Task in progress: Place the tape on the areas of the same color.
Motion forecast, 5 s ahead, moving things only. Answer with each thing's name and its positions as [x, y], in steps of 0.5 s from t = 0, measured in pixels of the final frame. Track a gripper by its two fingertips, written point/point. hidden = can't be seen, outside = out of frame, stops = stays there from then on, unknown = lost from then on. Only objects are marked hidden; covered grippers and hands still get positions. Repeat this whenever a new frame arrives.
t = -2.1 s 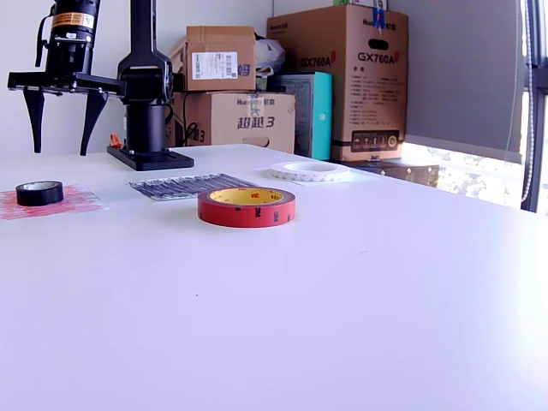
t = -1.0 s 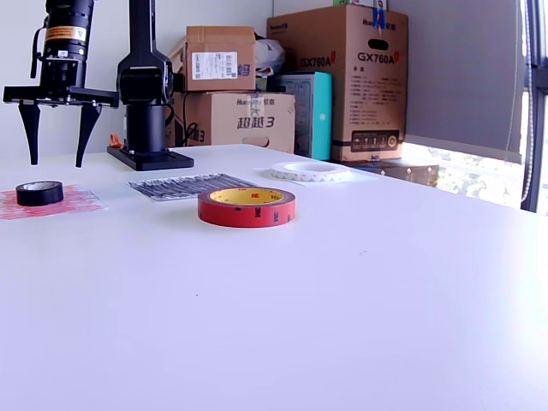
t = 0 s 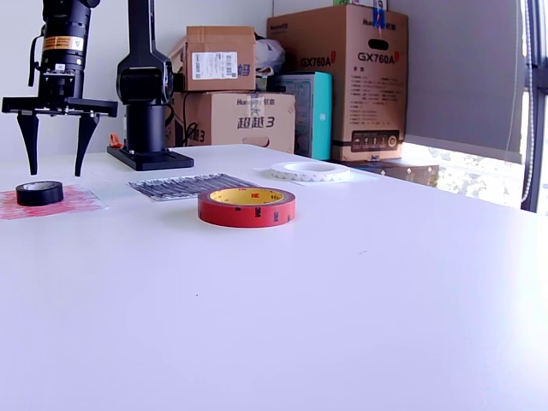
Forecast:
black tape roll: [39, 193] [39, 193] [39, 193] [39, 193] [39, 193] [41, 193] [44, 190] [57, 181] [144, 173] [221, 162] [196, 138]
black robot gripper: [33, 175]/[77, 176] [40, 182]/[83, 182] [43, 183]/[86, 183] [38, 184]/[81, 185] [40, 189]/[84, 189] [45, 192]/[83, 192] [56, 190]/[69, 190] [70, 181]/[83, 181] [158, 173]/[171, 172] [234, 162]/[247, 160] [208, 142]/[219, 140]

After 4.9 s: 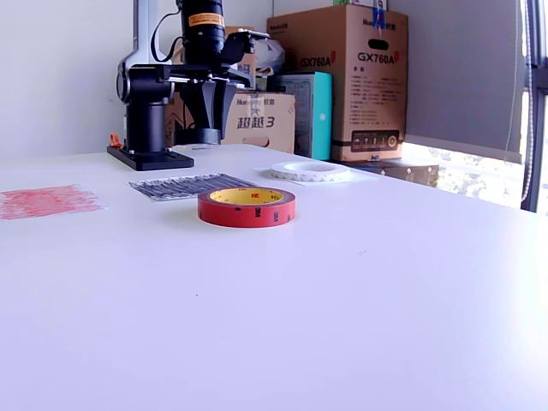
black tape roll: [198, 136] [188, 146] [188, 157] [188, 164] [191, 176] stops
black robot gripper: [210, 140]/[221, 139] [200, 148]/[211, 146] [200, 158]/[211, 157] [200, 165]/[211, 164] [187, 165]/[216, 163] [203, 143]/[239, 144] [214, 131]/[259, 129] [184, 146]/[236, 144] [163, 166]/[214, 165] [177, 179]/[228, 180] [179, 192]/[230, 196]

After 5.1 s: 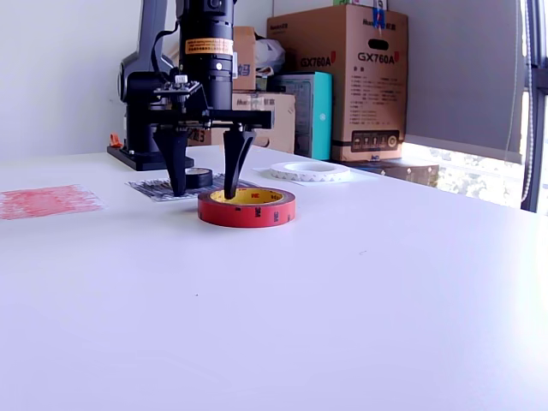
red tape roll: [247, 207] [245, 207] [176, 175] [107, 143] [33, 141] [22, 154] [27, 166] [38, 176] [43, 182] [45, 183] [46, 186]
black robot gripper: [179, 195]/[230, 199] [195, 201]/[213, 203] [131, 171]/[147, 172] [66, 140]/[80, 142] [0, 136]/[11, 138] [0, 150]/[3, 151] [0, 162]/[8, 163] [4, 171]/[17, 172] [10, 176]/[22, 178] stops

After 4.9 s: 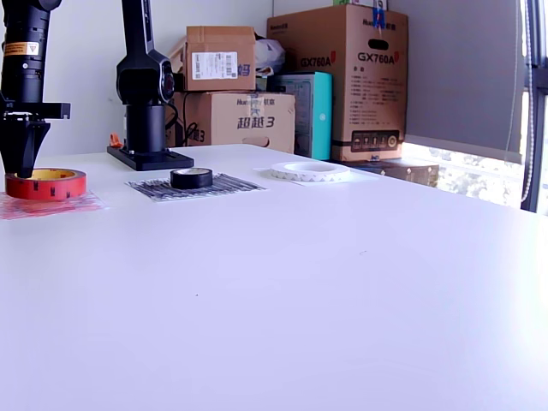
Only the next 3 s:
red tape roll: [45, 184] [46, 196] stops
black robot gripper: [11, 176]/[25, 178] [14, 178]/[29, 181] [13, 122]/[31, 123] [125, 39]/[149, 41] [263, 9]/[270, 5] [236, 26]/[243, 22] [210, 42]/[215, 39]

